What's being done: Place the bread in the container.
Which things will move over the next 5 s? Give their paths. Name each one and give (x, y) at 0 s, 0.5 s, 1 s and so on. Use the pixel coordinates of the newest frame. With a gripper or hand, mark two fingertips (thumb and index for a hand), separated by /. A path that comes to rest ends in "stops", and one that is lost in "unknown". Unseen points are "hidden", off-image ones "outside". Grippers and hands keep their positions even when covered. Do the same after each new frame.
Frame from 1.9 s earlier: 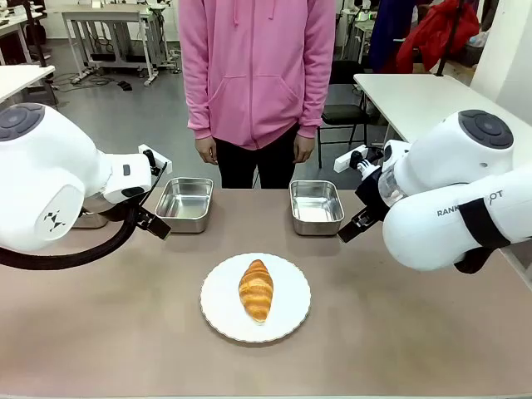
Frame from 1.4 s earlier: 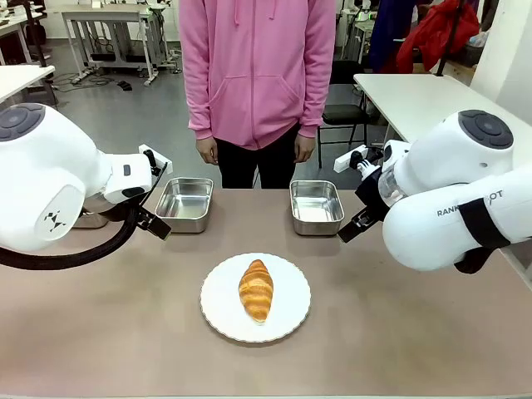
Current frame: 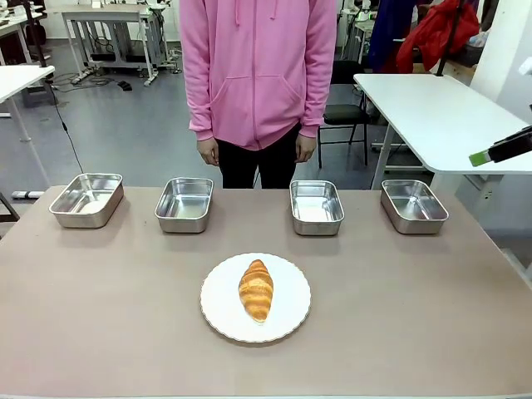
robot's left gripper: (2, 174)/outside (0, 175)/outside outside outside outside outside outside stops
robot's right gripper: (496, 149)/(472, 160) (497, 150)/(473, 160) (499, 146)/(475, 155) (509, 135)/(489, 142) (524, 127)/(508, 132) stops

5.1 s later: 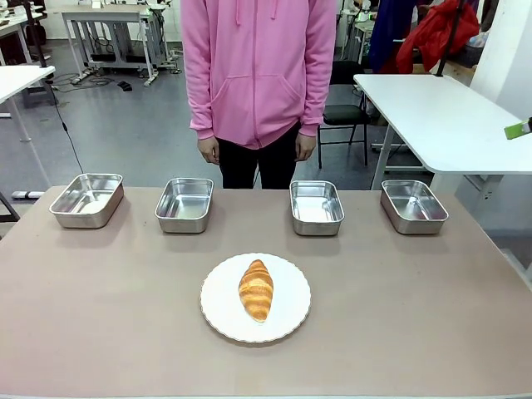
hand on the left: (218, 160)/(218, 165) (219, 160)/(219, 165) (219, 159)/(219, 164) (220, 158)/(220, 163) (220, 158)/(220, 163) (220, 158)/(220, 163) (220, 158)/(220, 163) (219, 158)/(219, 163) (220, 156)/(220, 161) (226, 154)/(226, 159) (240, 157)/(240, 162)
hand on the right: (297, 156)/(296, 161) (298, 155)/(297, 160) (298, 154)/(297, 160) (298, 154)/(297, 159) (298, 154)/(298, 159) (298, 155)/(298, 160) (298, 155)/(298, 160) (298, 155)/(298, 160) (305, 161)/(309, 170) (305, 170)/(313, 180) (306, 171)/(313, 181)

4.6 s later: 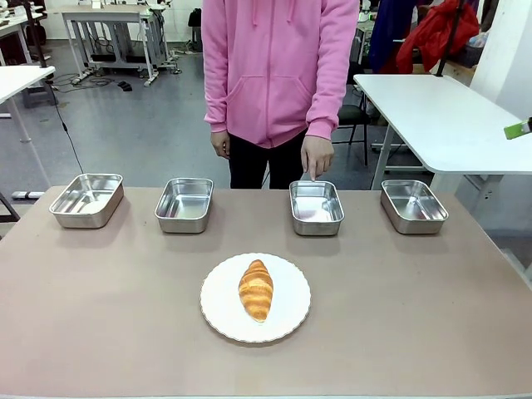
hand on the left: (228, 154)/(228, 159) (244, 158)/(244, 163) (233, 157)/(233, 162) (225, 158)/(225, 163) (221, 159)/(221, 164) (217, 160)/(217, 165) stops
hand on the right: (305, 171)/(313, 181) (306, 171)/(313, 180) (305, 171)/(313, 180) (304, 169)/(312, 179) (303, 166)/(310, 174) (302, 162)/(307, 170) (301, 160)/(306, 166) (300, 159)/(305, 166) (301, 159)/(307, 166) stops
robot's right gripper: (525, 128)/(508, 133) (525, 128)/(508, 133) (525, 128)/(508, 133) (485, 128)/(463, 132) (366, 174)/(335, 178) (318, 220)/(280, 220) (316, 219)/(278, 218) (302, 238)/(263, 234) (281, 265)/(239, 261) (276, 286)/(233, 283) (283, 291)/(241, 291)

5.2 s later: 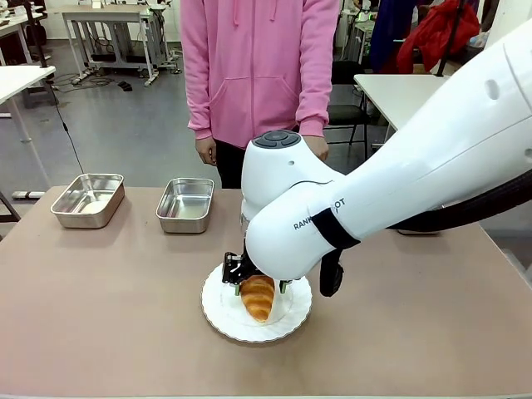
croissant: (256, 290) (258, 291) (259, 289) (267, 262) (289, 219) (314, 193) (318, 191) (317, 193) (317, 195) (313, 206) (312, 208)
robot's right gripper: (281, 292)/(239, 292) (272, 298)/(240, 298) (267, 297)/(247, 297) (267, 289)/(249, 290) (294, 221)/(277, 221) (321, 200)/(306, 201) (320, 198)/(305, 199) (320, 201)/(306, 202) (325, 199)/(303, 199) (329, 193)/(297, 193) (329, 191)/(297, 192)

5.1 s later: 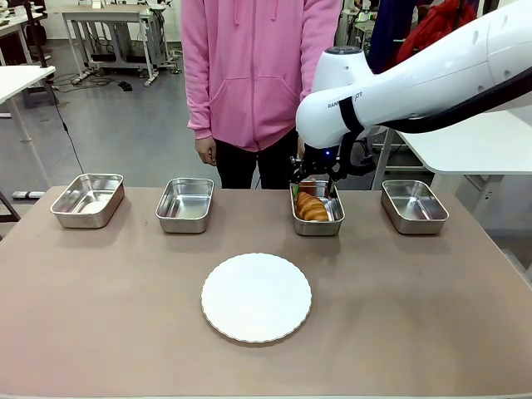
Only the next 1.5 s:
robot's right gripper: (329, 191)/(297, 192) (329, 191)/(296, 192) (330, 179)/(296, 180) (357, 188)/(317, 194)

